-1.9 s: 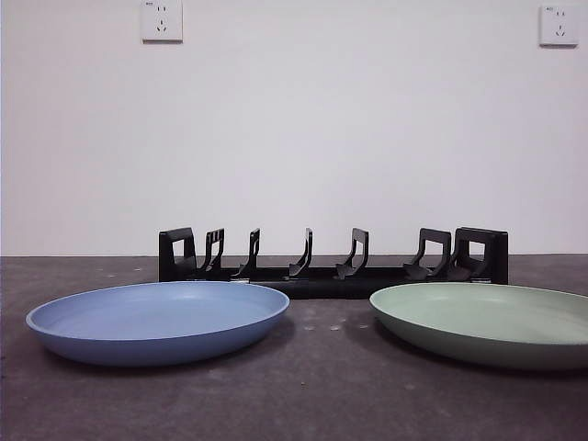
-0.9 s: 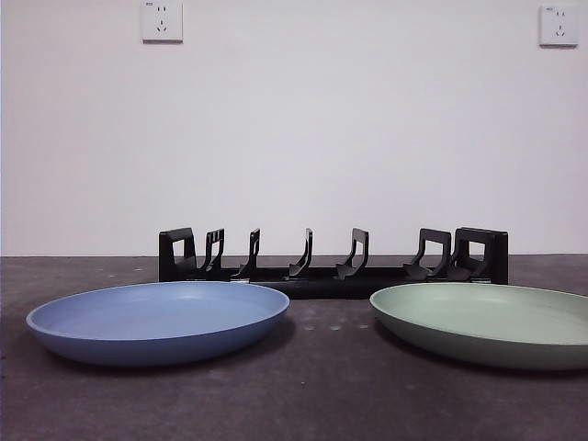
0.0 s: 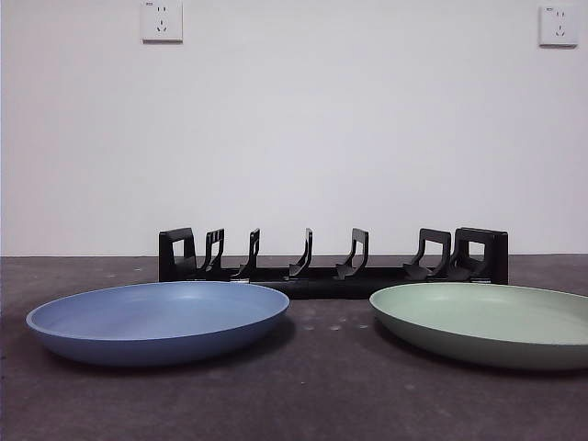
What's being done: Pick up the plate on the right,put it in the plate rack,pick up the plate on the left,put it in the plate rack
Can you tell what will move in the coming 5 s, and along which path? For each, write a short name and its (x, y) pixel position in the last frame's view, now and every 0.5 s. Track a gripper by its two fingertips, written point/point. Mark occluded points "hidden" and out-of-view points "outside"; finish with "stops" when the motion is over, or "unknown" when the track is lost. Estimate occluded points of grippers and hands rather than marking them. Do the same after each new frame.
green plate: (501, 325) (501, 325) (501, 325) (501, 325) (501, 325) (504, 324) (497, 326) (480, 226) (448, 120) (396, 78) (384, 65)
left gripper: outside outside outside outside outside (125, 17)/(145, 0) (146, 14)/(166, 0) outside (242, 28)/(261, 0) (274, 78)/(291, 0) (278, 81)/(298, 6)
right gripper: outside outside (563, 156)/(586, 170) (563, 268)/(586, 280) (579, 318)/(586, 328) (586, 321)/(586, 332) (586, 320)/(586, 328) (568, 219)/(575, 225) (536, 113)/(546, 117) (482, 75)/(492, 79) (469, 66)/(478, 70)

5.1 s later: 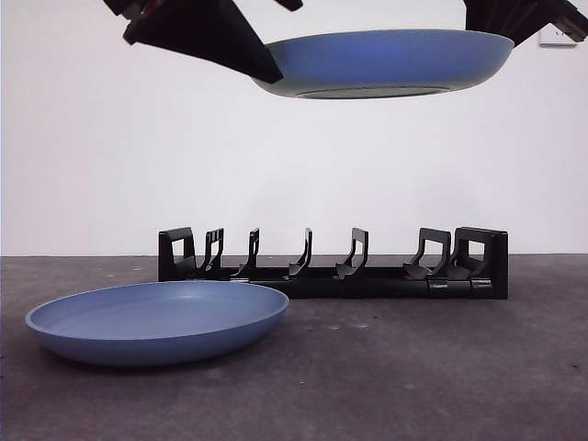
green plate: (383, 63) (379, 63) (378, 61) (354, 53) (277, 38) (238, 70) (250, 126) (248, 168) (243, 190) (240, 205) (242, 208)
left gripper: (278, 80)/(299, 6) (284, 67)/(292, 31) (291, 59)/(294, 38) (299, 50)/(299, 30) outside (246, 12)/(243, 5) (265, 68)/(261, 62) (265, 112)/(262, 107) (259, 135)/(255, 129) (247, 134)/(252, 122) (230, 99)/(254, 72)
right gripper: (469, 65)/(478, 69) (469, 64)/(478, 68) (466, 60)/(477, 67) (435, 50)/(465, 79) outside outside outside outside outside outside outside

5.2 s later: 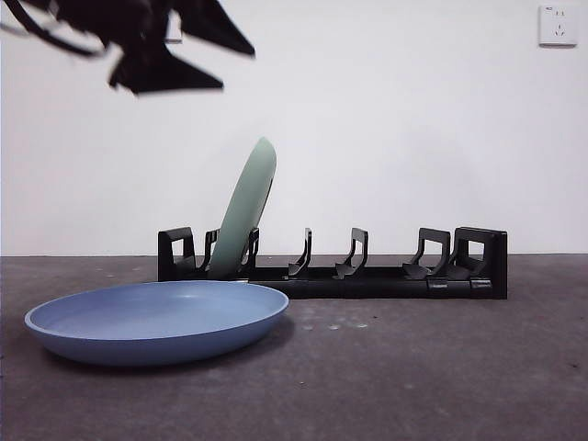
blue plate: (158, 322) (158, 322) (158, 322) (158, 322) (156, 272) (157, 182) (175, 7) (183, 1) (204, 3) (299, 7) (340, 47)
left gripper: (223, 86)/(254, 53) outside outside outside outside outside (56, 22)/(72, 0) (112, 10)/(118, 0) outside outside (352, 13)/(344, 11)
right gripper: outside (349, 4)/(401, 20) (267, 214)/(322, 236) (266, 296)/(308, 307) (271, 254)/(294, 260) (277, 170)/(284, 173) (283, 29)/(293, 35) (288, 21)/(304, 31) (280, 17)/(312, 40) outside outside

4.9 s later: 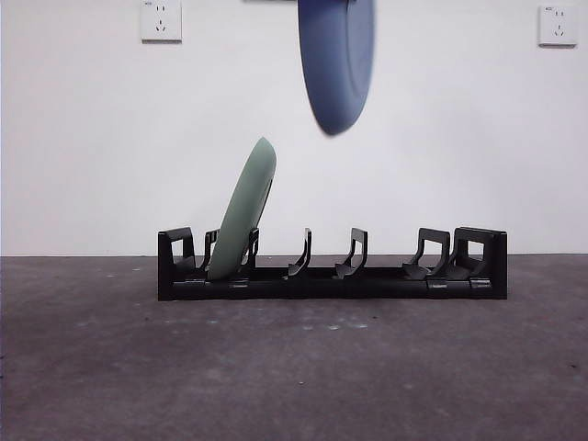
blue plate: (336, 39) (354, 81) (343, 146) (327, 192) (324, 214) (335, 216) (349, 217) (354, 218) stops
left gripper: (347, 2)/(340, 0) (372, 54)/(358, 54) (361, 122)/(346, 121) (347, 169)/(332, 168) (345, 194)/(329, 192) (357, 198)/(332, 196) (376, 201)/(336, 200) (385, 173)/(339, 176) outside outside outside

